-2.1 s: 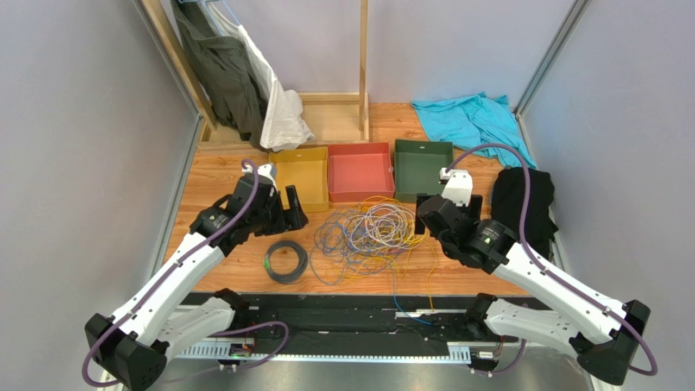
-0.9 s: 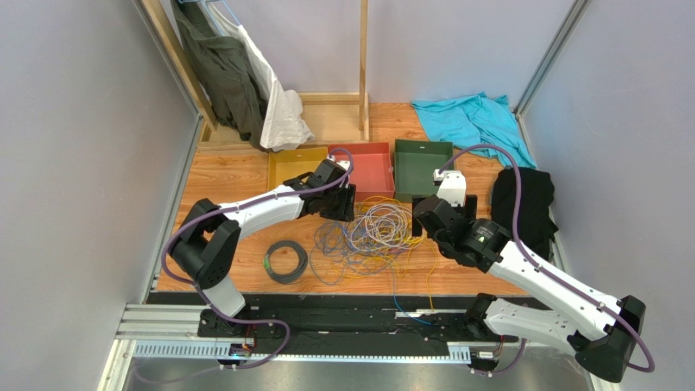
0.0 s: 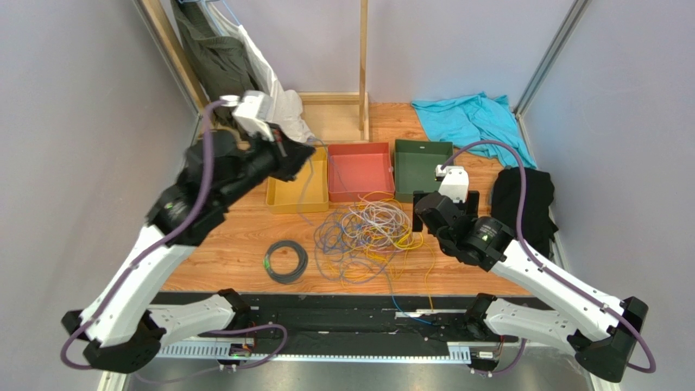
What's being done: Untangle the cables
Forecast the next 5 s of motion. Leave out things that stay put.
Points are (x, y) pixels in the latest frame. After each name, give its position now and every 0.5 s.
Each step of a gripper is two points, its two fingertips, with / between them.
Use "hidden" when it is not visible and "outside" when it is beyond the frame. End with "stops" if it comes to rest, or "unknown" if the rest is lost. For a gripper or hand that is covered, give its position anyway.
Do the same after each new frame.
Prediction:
blue cable: (335, 204) (350, 197) (334, 181) (333, 182) (333, 172) (356, 161) (384, 136) (373, 123) (359, 115) (354, 127) (348, 148)
robot's left gripper: (316, 148)/(316, 148) (307, 117)/(307, 117) (306, 93)/(306, 93) (307, 98)/(307, 98) (296, 116)/(296, 116) (296, 133)/(296, 133) (307, 120)/(307, 120) (335, 101)/(335, 101) (331, 83)/(331, 83) (332, 93)/(332, 93) (332, 116)/(332, 116)
robot's right gripper: (422, 214)/(457, 214) (421, 208)/(457, 210) (383, 215)/(415, 210) (350, 216)/(379, 209) (358, 189)/(358, 189) (412, 118)/(412, 118) (462, 72)/(462, 72) (408, 73)/(408, 73) (377, 71)/(377, 71) (366, 99)/(366, 99) (363, 127)/(363, 127)

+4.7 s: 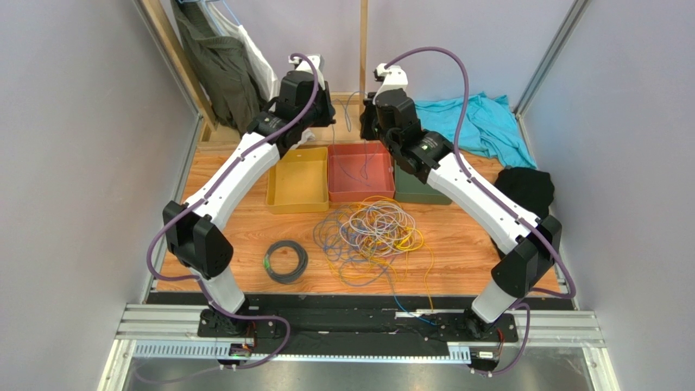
blue cable: (352, 147) (345, 150) (354, 156) (358, 165) (358, 172) stops
blue cable: (339, 237) (339, 237) (339, 237) (339, 237) (339, 237) (339, 237) (339, 237) (339, 237) (339, 236) (335, 219) (336, 181)
robot's left gripper: (334, 110)/(334, 110) (330, 112)/(330, 112) (342, 108)/(342, 108) (346, 139)/(346, 139) (347, 145)/(348, 145) (331, 133)/(354, 133) (326, 199)/(353, 207) (308, 245)/(326, 248) (321, 241)/(327, 243) (320, 208)/(320, 208) (308, 142)/(308, 142)
robot's right gripper: (363, 117)/(363, 117) (352, 132)/(352, 132) (368, 124)/(368, 124) (361, 150)/(365, 150) (355, 148)/(379, 148) (366, 126)/(392, 128) (399, 183)/(420, 184) (408, 205)/(429, 207) (408, 208)/(429, 210) (408, 209)/(429, 211) (396, 215)/(417, 212)

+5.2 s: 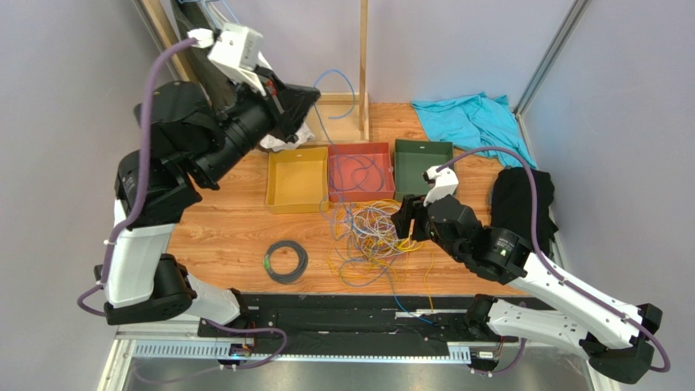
blue cable: (338, 162) (327, 150) (337, 160) (331, 162) (332, 162) (345, 163) (380, 184) (401, 205) (424, 205) (360, 189) (342, 198)
robot's left gripper: (317, 91)/(317, 91) (308, 74)/(308, 74) (326, 91)/(326, 91) (315, 93)/(315, 93) (320, 95)/(320, 95) (308, 108)/(308, 108) (290, 158)/(290, 158) (269, 198)/(269, 198) (266, 204)/(266, 204) (275, 152)/(275, 152) (281, 213)/(281, 213)
robot's right gripper: (392, 217)/(413, 213) (362, 208)/(383, 199) (334, 186)/(343, 181) (350, 218)/(371, 207) (333, 209)/(348, 202) (377, 192)/(377, 192) (464, 187)/(464, 187) (518, 170)/(518, 170) (553, 156)/(553, 156) (446, 171)/(446, 171) (401, 140)/(401, 140)

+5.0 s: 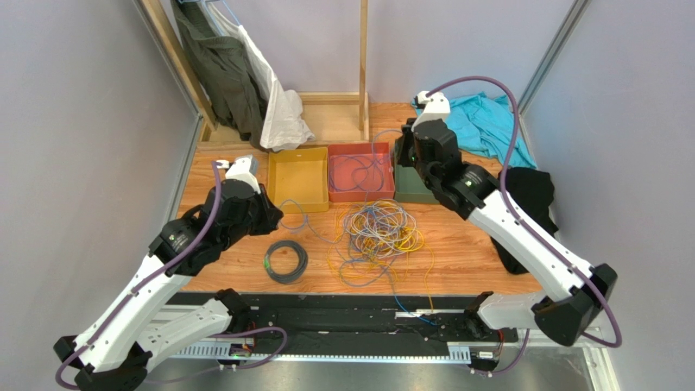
robot's left gripper: (281, 213)/(281, 213) (284, 219)/(284, 219) (285, 222)/(285, 222) (290, 223)/(290, 223) (292, 224)/(292, 224) (293, 226)/(293, 226) (293, 226)/(293, 226) (293, 226)/(293, 226) (293, 229)/(293, 229) (291, 235)/(291, 235) (294, 238)/(294, 238)
robot's right gripper: (401, 140)/(401, 140) (380, 123)/(380, 123) (374, 113)/(374, 113) (368, 153)/(368, 153) (365, 162)/(386, 159) (341, 194)/(356, 187) (343, 190)/(351, 186) (349, 186)/(349, 186) (350, 194)/(358, 190) (343, 197)/(353, 189) (340, 199)/(348, 192)

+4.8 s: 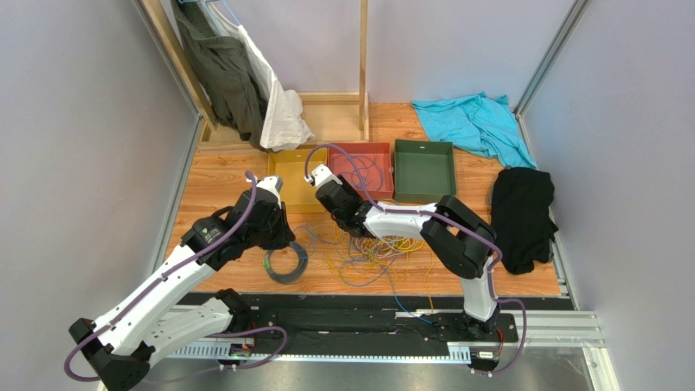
blue cable: (336, 207) (335, 208) (333, 207) (331, 205) (330, 193) (335, 131) (337, 77) (349, 75) (344, 91) (343, 87) (347, 96)
robot's left gripper: (293, 237)/(293, 237) (294, 238)/(294, 238) (295, 237)/(295, 237) (295, 236)/(295, 236) (299, 195)/(299, 195) (303, 79)/(303, 79) (315, 20)/(315, 20) (344, 41)/(344, 41) (343, 64)/(343, 64) (342, 85)/(342, 85) (333, 50)/(333, 50)
robot's right gripper: (340, 198)/(349, 191) (345, 194)/(345, 194) (343, 169)/(343, 169) (352, 155)/(359, 151) (358, 156)/(395, 149) (394, 199)/(427, 194) (393, 209)/(425, 203) (415, 207)/(447, 204) (430, 207)/(463, 204) stops

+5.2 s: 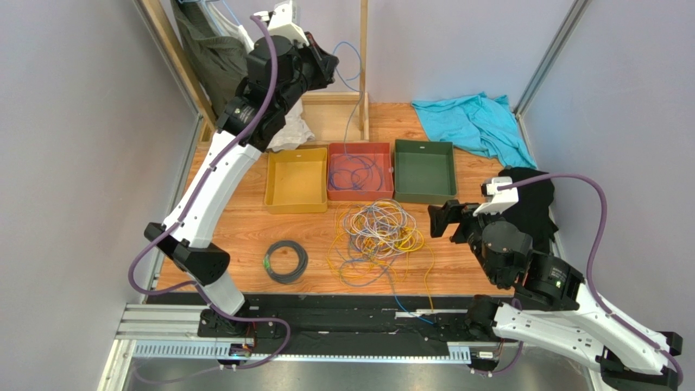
blue cable: (351, 106) (349, 142) (352, 169) (353, 175) hidden (353, 175) stops
short pale blue cable: (378, 231) (378, 231) (378, 231) (378, 231) (378, 231) (378, 231) (378, 231) (378, 231) (378, 231) (362, 208) (330, 164)
robot's left gripper: (337, 59)/(337, 59) (344, 102)/(344, 102) (342, 153)/(355, 151) (351, 159)/(371, 160) (390, 214)/(404, 219) (402, 228)/(413, 232) (399, 225)/(412, 231) (397, 219)/(411, 225) (398, 227)/(407, 231) (389, 217)/(389, 217) (344, 115)/(344, 115)
robot's right gripper: (430, 207)/(464, 204) (427, 209)/(461, 206) (423, 211)/(457, 207) (419, 211)/(454, 207) (427, 209)/(461, 208) (433, 213)/(467, 213) (429, 213)/(464, 213) (429, 213)/(463, 214) (428, 214)/(462, 214) (427, 214)/(461, 214) (413, 219)/(446, 218)

